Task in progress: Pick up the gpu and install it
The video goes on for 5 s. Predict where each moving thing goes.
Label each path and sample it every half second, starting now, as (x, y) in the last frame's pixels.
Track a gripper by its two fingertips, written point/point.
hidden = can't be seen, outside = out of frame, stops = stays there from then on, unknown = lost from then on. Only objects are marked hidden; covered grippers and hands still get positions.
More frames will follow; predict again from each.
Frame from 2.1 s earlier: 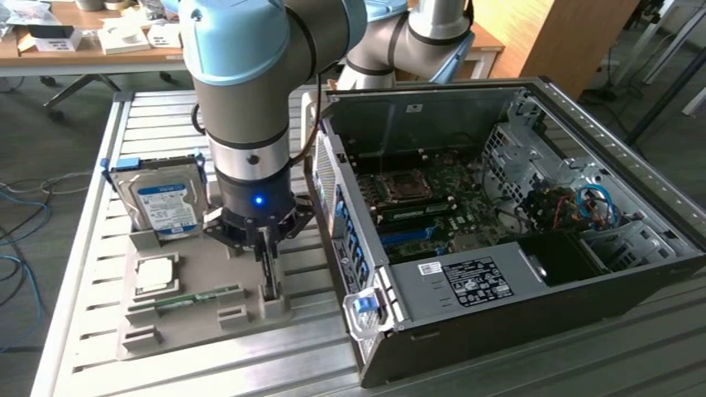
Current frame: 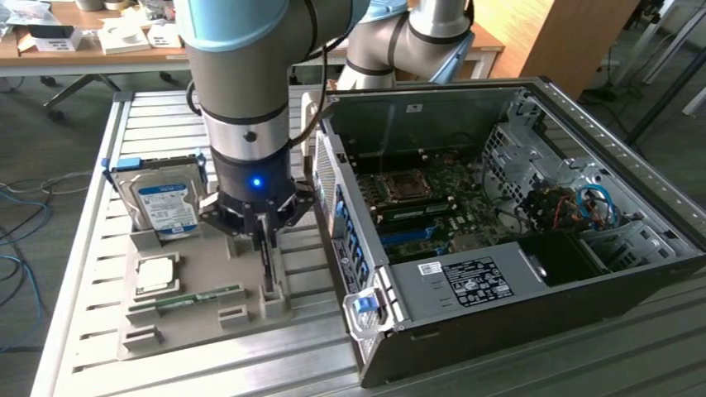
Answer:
graphics card: (265, 246) (264, 236) (263, 226) (261, 215) (260, 203) (259, 190) (258, 175) (256, 160) (254, 147) (253, 138) (253, 128)
gripper: (272, 242)/(260, 244) (272, 233)/(259, 235) (270, 222)/(257, 224) (269, 210)/(255, 213) (268, 198)/(253, 200) (266, 184)/(251, 186) (265, 169)/(249, 171) (263, 155)/(247, 157) (262, 140)/(245, 142) (260, 126)/(243, 128) (259, 115)/(241, 117)

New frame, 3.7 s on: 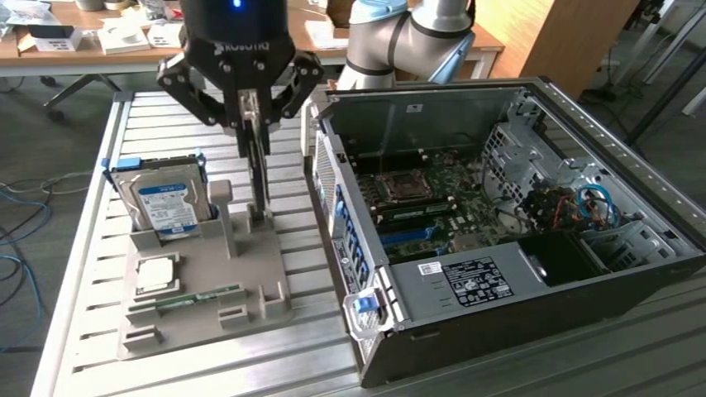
graphics card: (255, 153) (254, 143) (253, 134) (252, 124) (257, 116) (284, 115) (310, 114) (337, 113) (361, 112) (372, 112) (384, 110)
gripper: (263, 149)/(246, 151) (261, 134)/(244, 136) (260, 121)/(242, 122) (259, 114)/(241, 115) (259, 114)/(241, 115) (310, 110)/(293, 111) (332, 108)/(316, 109) (351, 106)/(335, 108) (368, 105)/(352, 106) (382, 104)/(367, 105) (394, 103)/(379, 104)

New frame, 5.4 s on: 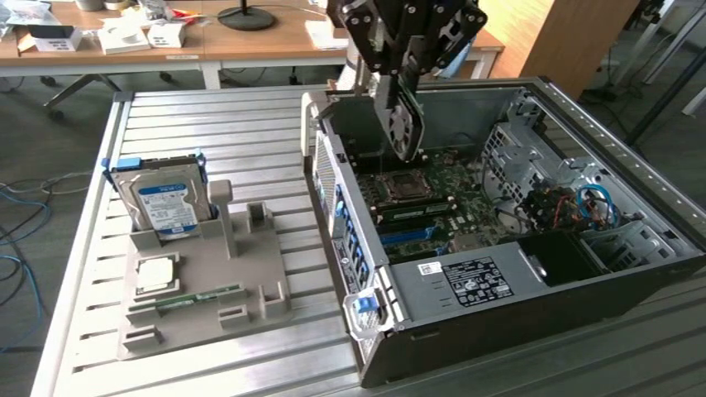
graphics card: (395, 109) (406, 108) (417, 108) (428, 107) (439, 106) (452, 105) (466, 104) (473, 103) (480, 102) (487, 101) (495, 101)
gripper: (403, 102)/(389, 103) (414, 101)/(400, 103) (423, 101)/(409, 102) (432, 100)/(418, 101) (446, 99)/(432, 100) (461, 97)/(448, 99) (478, 96)/(465, 97) (490, 95)/(478, 96) (493, 95)/(480, 96) (502, 94)/(489, 95) (509, 94)/(497, 95)

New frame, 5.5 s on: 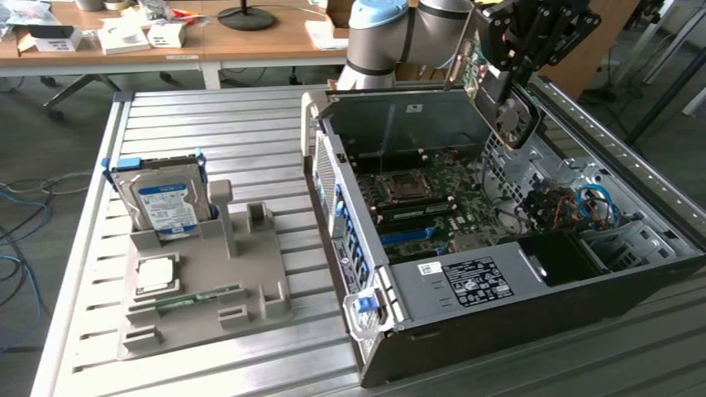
graphics card: (498, 100) (498, 100) (497, 100) (496, 99) (495, 98) (493, 97) (491, 98) (488, 98) (486, 99) stops

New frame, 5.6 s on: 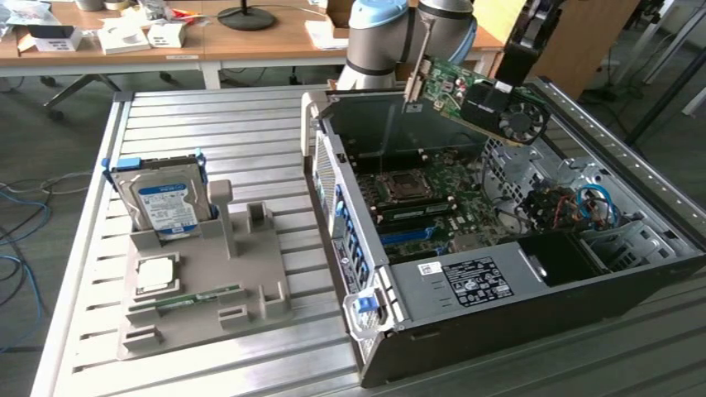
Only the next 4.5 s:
graphics card: (480, 104) (478, 105) (477, 107) (476, 109) (475, 111) (474, 112) (474, 115) stops
gripper: (497, 98)/(494, 104) (496, 99)/(494, 106) (495, 100)/(494, 108) (493, 102)/(494, 109) (492, 103)/(494, 111) (491, 105)/(494, 113) (490, 107)/(494, 115) stops

